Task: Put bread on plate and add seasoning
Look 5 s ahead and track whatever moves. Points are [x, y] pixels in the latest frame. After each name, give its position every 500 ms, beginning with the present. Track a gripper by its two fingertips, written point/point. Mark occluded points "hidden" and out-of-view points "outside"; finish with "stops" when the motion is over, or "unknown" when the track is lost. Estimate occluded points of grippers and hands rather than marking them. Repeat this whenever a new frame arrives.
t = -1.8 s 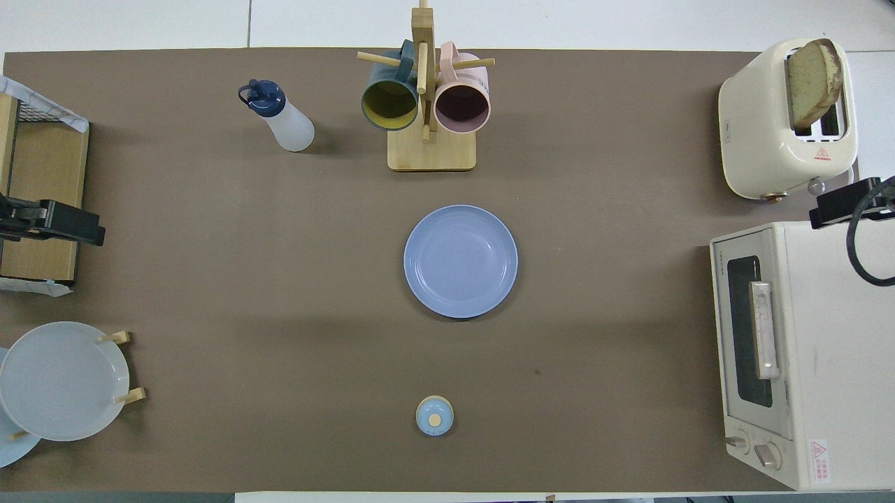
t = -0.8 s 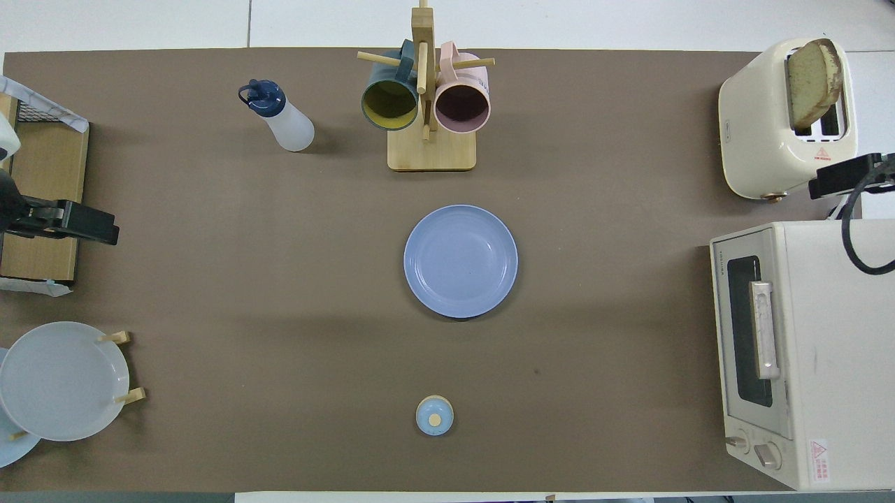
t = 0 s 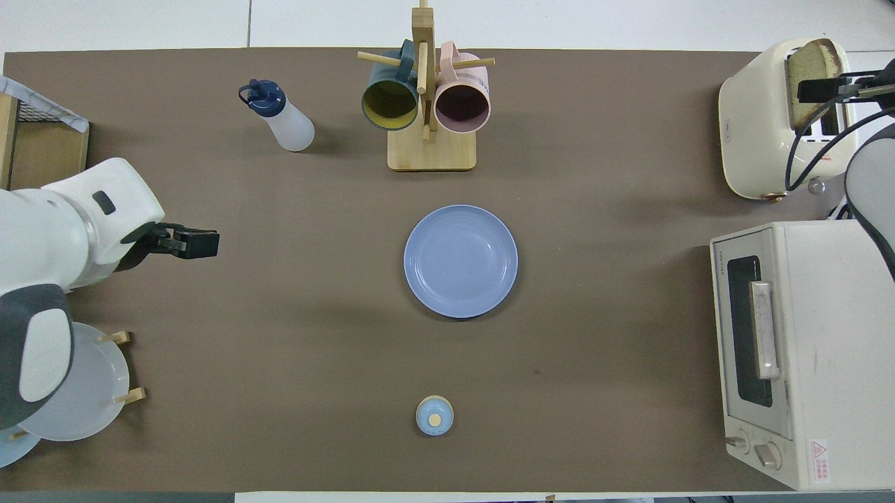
slice of bread: [812, 87] [812, 87] [812, 87] [818, 83] [779, 89] [672, 127] [504, 219] [448, 256] [451, 267] [463, 270] [473, 269]
robot's left gripper: [206, 234]/[139, 222] [273, 232]/[215, 222] [297, 217]/[244, 208] [319, 214]/[270, 204] [322, 200]/[273, 192] [327, 169]/[277, 166] [314, 139]/[263, 137] [315, 125]/[265, 123] [310, 126]/[260, 125] stops
robot's right gripper: [875, 81]/[804, 88] [860, 66]/[796, 73] [851, 62]/[798, 71] [837, 66]/[829, 69] [878, 52]/[872, 55] [682, 91]/[676, 94] [513, 194]/[508, 196] [449, 244]/[445, 245] [461, 256]/[456, 257] [488, 262]/[483, 263] [509, 256]/[485, 258]

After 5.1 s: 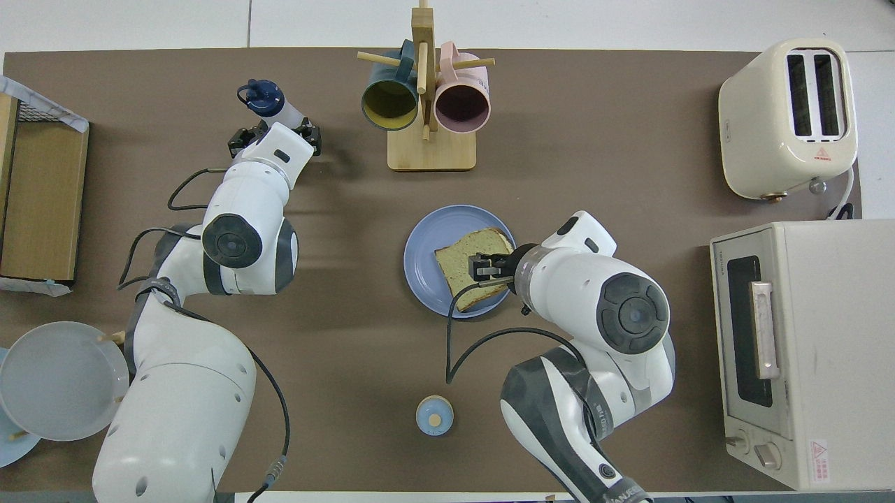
seasoning bottle with blue cap: [281, 117] [284, 113] [293, 156] [304, 200] [331, 263] [341, 289] stops
robot's left gripper: [305, 119]/[265, 121] [304, 114]/[275, 115] [295, 126]/[269, 115] [295, 214]/[278, 190] [325, 290]/[321, 259] [329, 313]/[329, 282] [332, 321]/[333, 289] stops
robot's right gripper: [515, 256]/[480, 258] [540, 236]/[485, 238] [573, 213]/[508, 206] [543, 258]/[479, 232] [493, 298]/[430, 260] [460, 297]/[402, 252] [402, 315]/[356, 279] [406, 311]/[365, 278] [405, 304]/[375, 280] [403, 303]/[375, 280] [394, 293]/[385, 285]

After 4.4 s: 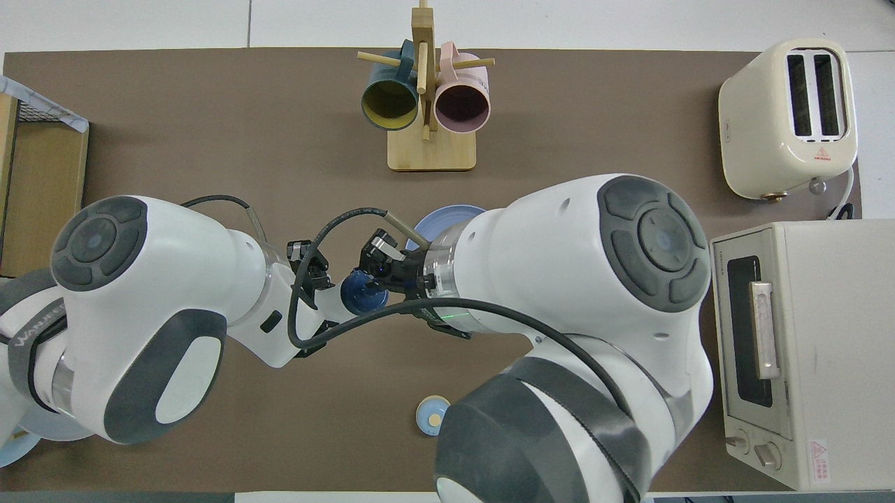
seasoning bottle with blue cap: [344, 298] [343, 293] [341, 289] [339, 285] [340, 287] [348, 299] [346, 297] [348, 280] [355, 274] [364, 275] [371, 274]
robot's left gripper: [332, 321]/[332, 289] [334, 322]/[335, 290] [334, 319]/[334, 287] [328, 312]/[327, 280] [328, 309]/[327, 277] [335, 319]/[335, 287] [333, 321]/[333, 290] [322, 301]/[317, 269] [332, 289]/[328, 257] [347, 297]/[347, 267] [347, 293]/[350, 262]
robot's right gripper: [403, 303]/[374, 280] [394, 293]/[384, 285] [392, 279]/[384, 271] [377, 252]/[371, 243] [373, 242]/[367, 233] [385, 215]/[377, 202] [463, 240]/[418, 194] [680, 222]/[617, 203] [791, 242]/[713, 239] [828, 236]/[750, 235] [838, 237]/[760, 236]

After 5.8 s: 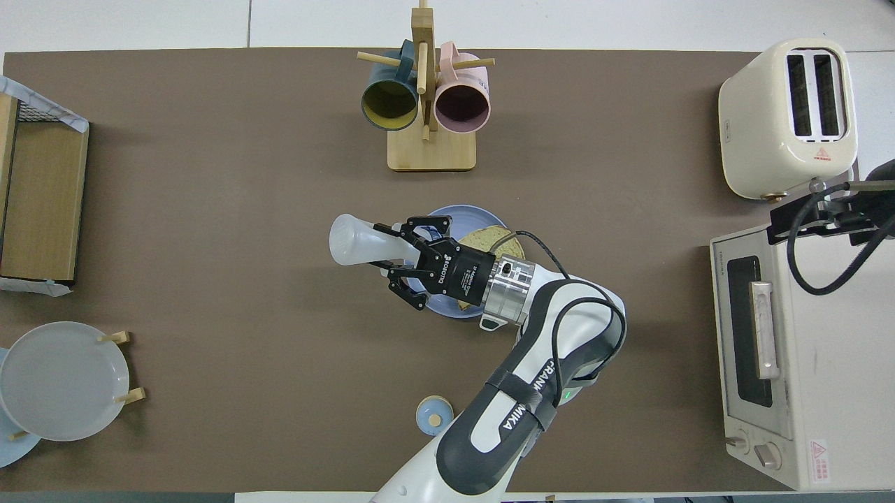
seasoning bottle with blue cap: [376, 247] [369, 225] [389, 240] [400, 250] [391, 244] [380, 239] [359, 238] hidden [306, 133] stops
robot's left gripper: [367, 255]/[374, 227] [365, 238]/[378, 212] [373, 240]/[386, 214] [390, 258]/[403, 232] [349, 226]/[360, 200] [383, 255]/[396, 229] [353, 253]/[356, 224] [314, 232]/[300, 203] [305, 185]/[280, 166] [305, 147]/[277, 141] [312, 143]/[286, 140]
robot's right gripper: [850, 237]/[773, 236] [850, 236]/[772, 236] [853, 237]/[776, 235] [856, 237]/[779, 235] [851, 236]/[773, 236] [854, 237]/[776, 235] [833, 258]/[758, 257] [833, 259]/[759, 258] [833, 259]/[759, 258] [842, 243]/[766, 242] [851, 235]/[773, 235]

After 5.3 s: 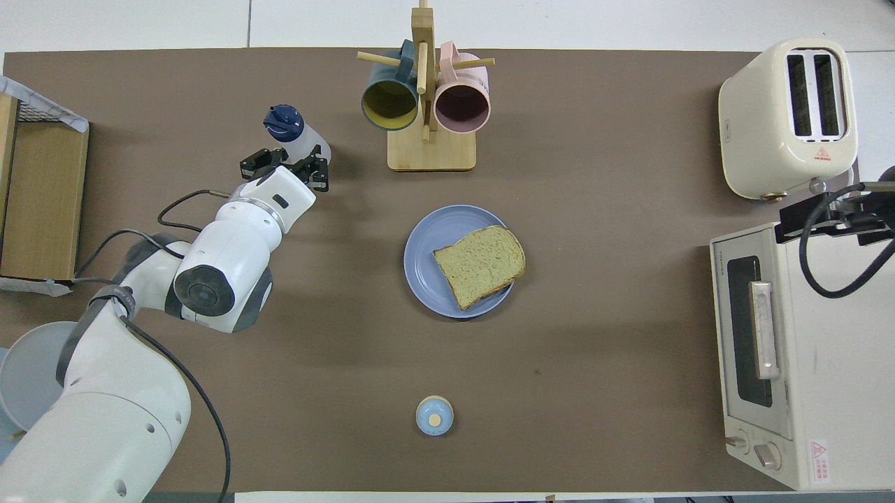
seasoning bottle with blue cap: [299, 138] [293, 134] [290, 130] stops
robot's left gripper: [316, 146]/[291, 142] [312, 143]/[287, 138] [305, 135]/[281, 130] [306, 141]/[260, 132] [303, 162]/[253, 152] [350, 206]/[299, 194] [352, 203]/[292, 195] [270, 208]/[199, 197] [123, 227]/[48, 209] [126, 228]/[51, 209] [101, 239]/[23, 225]

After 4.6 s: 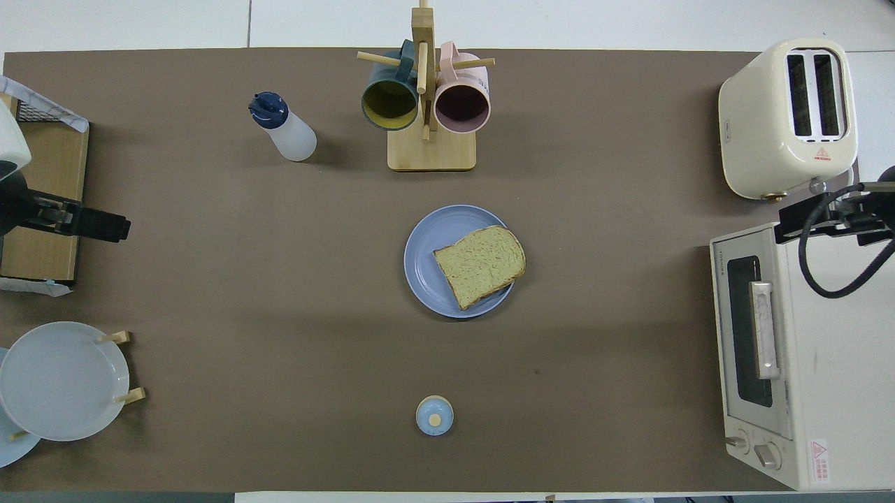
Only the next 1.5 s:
robot's left gripper: [120, 227]/[44, 209] [100, 241]/[23, 227] [84, 236]/[3, 226] [84, 234]/[4, 236]

